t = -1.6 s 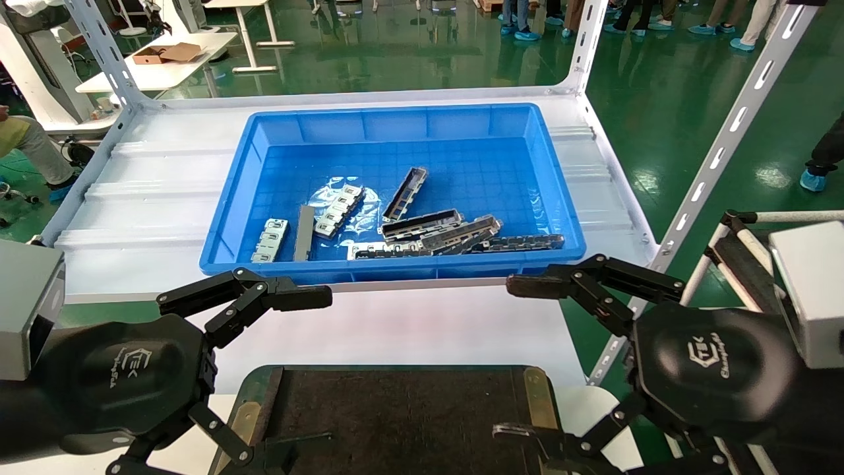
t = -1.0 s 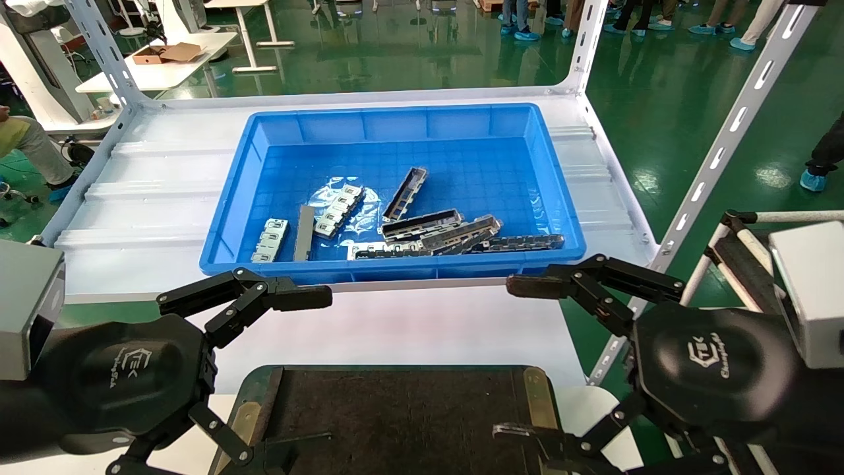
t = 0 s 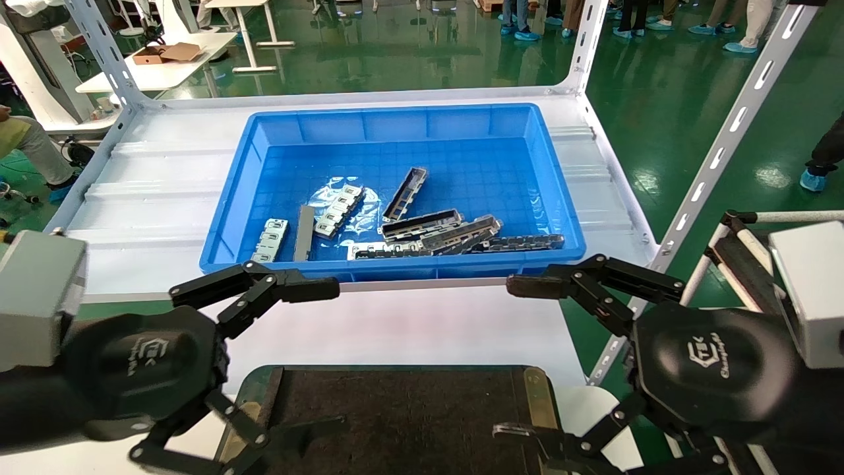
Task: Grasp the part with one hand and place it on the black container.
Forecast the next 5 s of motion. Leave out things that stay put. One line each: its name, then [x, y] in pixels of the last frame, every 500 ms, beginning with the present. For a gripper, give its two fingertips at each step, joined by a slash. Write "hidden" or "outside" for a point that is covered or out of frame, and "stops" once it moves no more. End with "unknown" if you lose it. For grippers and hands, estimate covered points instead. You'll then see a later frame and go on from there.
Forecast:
long metal channel part: [405, 194] [405, 194] [405, 194] [405, 194] [405, 194] [405, 194] [405, 194] [405, 194] [405, 194] [407, 190] [411, 157]
robot's left gripper: [304, 401]/[304, 290] [366, 322]/[345, 242] [405, 254]/[372, 202] [412, 211]/[374, 175] [409, 190]/[371, 164] [417, 194]/[379, 172] [414, 201]/[376, 180] [410, 201]/[376, 184] [404, 198]/[385, 189] [401, 191]/[391, 186] [407, 159]/[398, 155]
robot's right gripper: [513, 413]/[519, 299] [513, 413]/[519, 299] [513, 413]/[519, 299] [513, 413]/[519, 299] [513, 413]/[519, 299] [513, 413]/[519, 299] [512, 412]/[519, 299] [507, 402]/[513, 305] [496, 376]/[500, 323] [493, 355]/[494, 341] [493, 351]/[494, 345]

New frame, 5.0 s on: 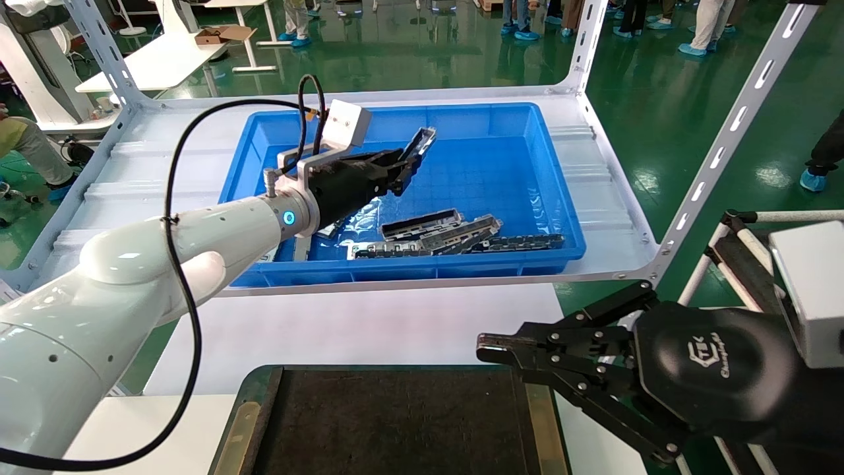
long metal channel part: [411, 157] [436, 190] [461, 222] [485, 255] [473, 359] [456, 420] [440, 412] stops
robot's left gripper: [407, 159]/[398, 155] [420, 128]/[411, 124] [436, 149]/[427, 143] [454, 253]/[446, 243] [454, 369]/[446, 360] [443, 415]/[434, 410] [436, 412]/[426, 410] [436, 403]/[426, 404] [438, 407]/[428, 408] [432, 414]/[422, 416] [431, 415]/[419, 418]

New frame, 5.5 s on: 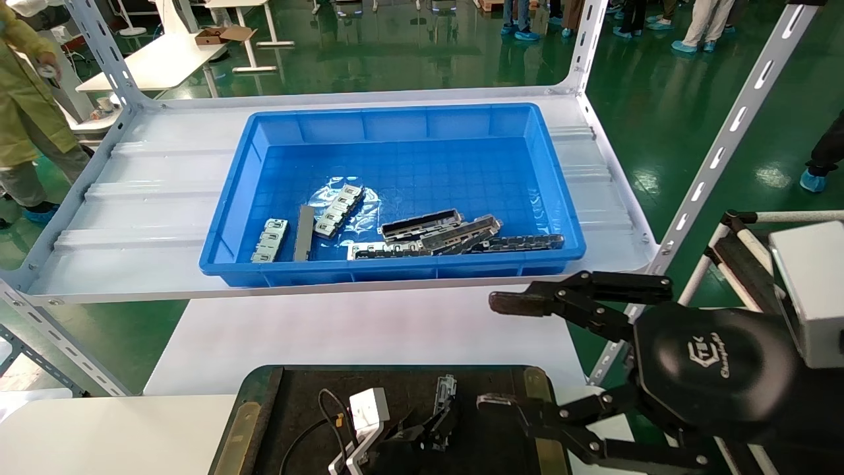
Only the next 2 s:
robot's left gripper: [438, 407]/[415, 413] [448, 383]/[413, 388] [460, 383]/[420, 380] [452, 402]/[412, 383] [436, 429]/[402, 386]
robot's right gripper: [495, 375]/[500, 324] [506, 401]/[512, 306] [513, 412]/[519, 299] stops

